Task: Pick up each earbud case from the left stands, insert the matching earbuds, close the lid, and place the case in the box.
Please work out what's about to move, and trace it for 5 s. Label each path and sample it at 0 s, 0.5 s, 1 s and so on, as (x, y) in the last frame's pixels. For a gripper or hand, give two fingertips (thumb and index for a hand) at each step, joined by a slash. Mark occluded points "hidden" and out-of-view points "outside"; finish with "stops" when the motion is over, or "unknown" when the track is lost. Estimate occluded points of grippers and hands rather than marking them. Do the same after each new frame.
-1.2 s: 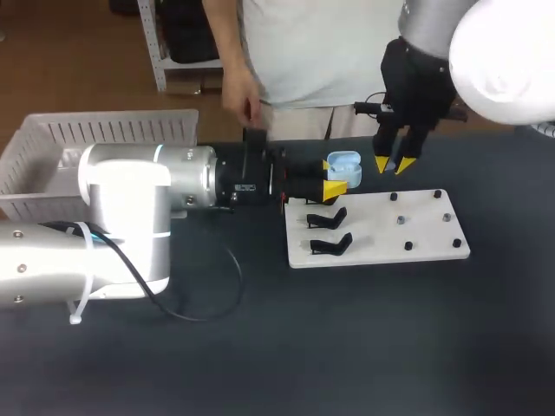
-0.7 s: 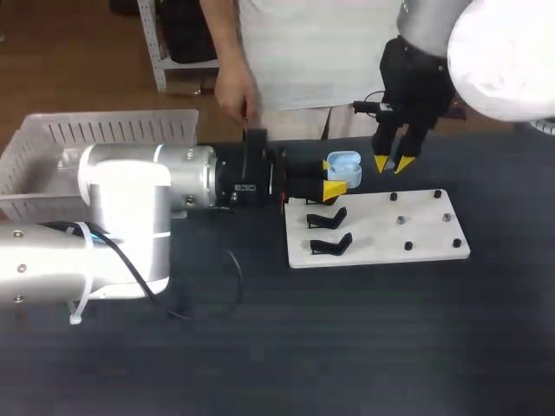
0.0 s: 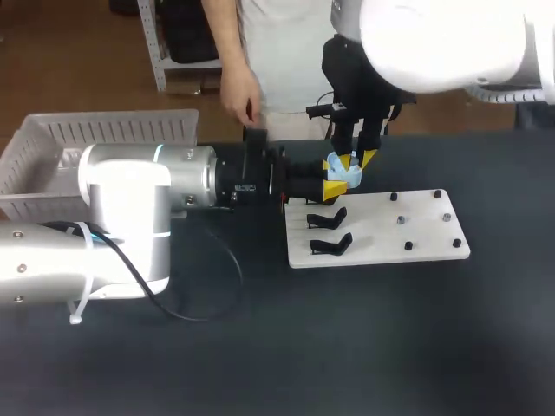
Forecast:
light blue earbud: (354, 160) (349, 158) (344, 158) (343, 159) (342, 160) stops
hand on the left: (257, 121)/(250, 124) (257, 120)/(252, 124) (242, 82)/(236, 89) outside outside outside outside (233, 73)/(228, 80) (213, 101)/(203, 104) outside outside
hand on the right: outside outside outside outside (395, 81)/(406, 92) (391, 82)/(404, 91) (387, 82)/(402, 90) (383, 85)/(398, 92) (380, 97)/(388, 103) outside outside
robot's right gripper: (350, 167)/(360, 165) (346, 164)/(356, 162) (341, 162)/(350, 160) (339, 164)/(349, 162) stops

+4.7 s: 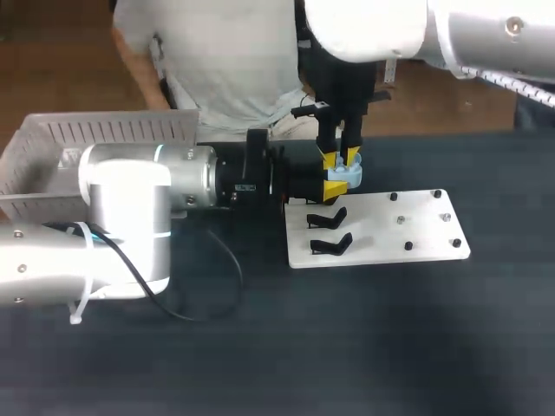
light blue earbud case: (344, 171) (344, 171) (344, 171) (344, 171) (344, 171) (344, 171) (344, 172) (339, 169) (311, 149) (237, 134) (172, 133)
hand on the left: outside outside outside outside outside (213, 120)/(199, 121) (215, 112)/(200, 115) (215, 103)/(202, 108) (212, 96)/(200, 102) stops
hand on the right: outside outside outside outside outside (383, 133)/(394, 135) (361, 130)/(370, 136) (342, 129)/(350, 137) (338, 135)/(347, 139) (337, 136)/(347, 139) (343, 135)/(354, 138)
robot's left gripper: (345, 174)/(346, 184) (345, 174)/(346, 184) (345, 174)/(346, 184) (345, 174)/(346, 184) (345, 174)/(346, 184) (345, 174)/(346, 184) (345, 174)/(346, 184) (345, 174)/(346, 184) (310, 148)/(311, 158) (232, 135)/(236, 144) (164, 136)/(171, 143)
robot's right gripper: (336, 166)/(345, 164) (336, 168)/(345, 166) (327, 168)/(350, 163) (322, 145)/(375, 139) (351, 137)/(404, 143) (355, 157)/(408, 162) (355, 154)/(408, 158) (391, 127)/(446, 142) (399, 132)/(453, 148) (394, 142)/(448, 156) (397, 156)/(451, 169)

